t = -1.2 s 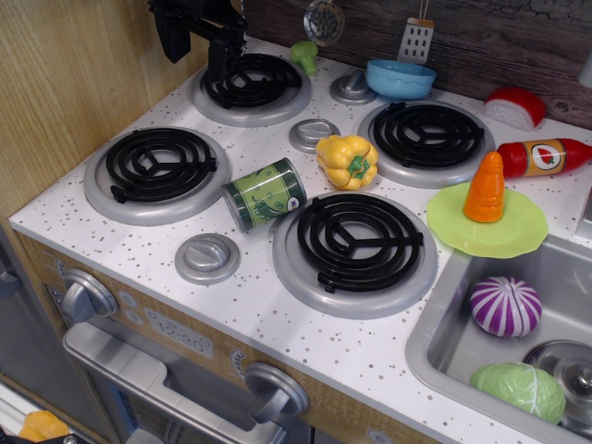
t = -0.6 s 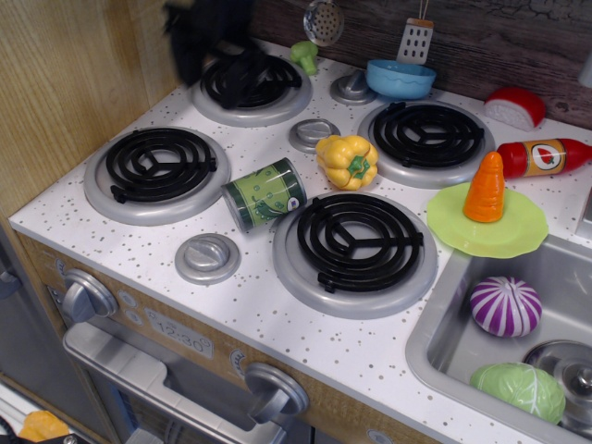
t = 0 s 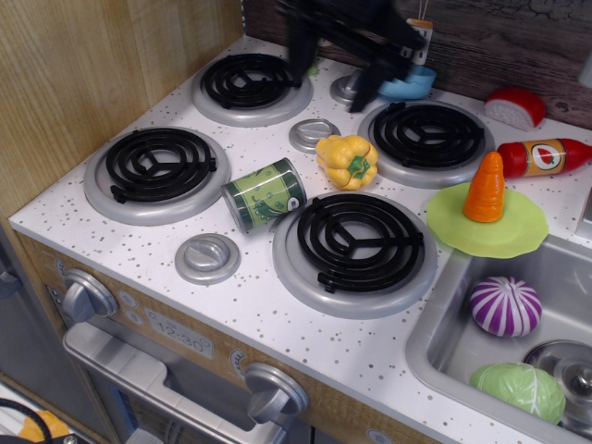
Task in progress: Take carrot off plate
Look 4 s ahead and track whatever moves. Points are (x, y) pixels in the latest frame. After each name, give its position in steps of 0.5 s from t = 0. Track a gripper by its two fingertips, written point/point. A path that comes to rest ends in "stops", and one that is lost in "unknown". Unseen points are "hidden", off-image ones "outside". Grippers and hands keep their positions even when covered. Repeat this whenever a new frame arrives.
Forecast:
orange toy carrot: (485, 191) (485, 191) (485, 191) (485, 191) (480, 188) (471, 185) (446, 184) (397, 164) (374, 179)
black robot gripper: (296, 83)/(355, 111) (417, 134)/(485, 165) (465, 151)/(525, 180) (462, 151)/(520, 177) (456, 166)/(506, 187) (447, 183)/(489, 200) (426, 181)/(462, 201) (377, 160)/(415, 181) (353, 177)/(392, 195)

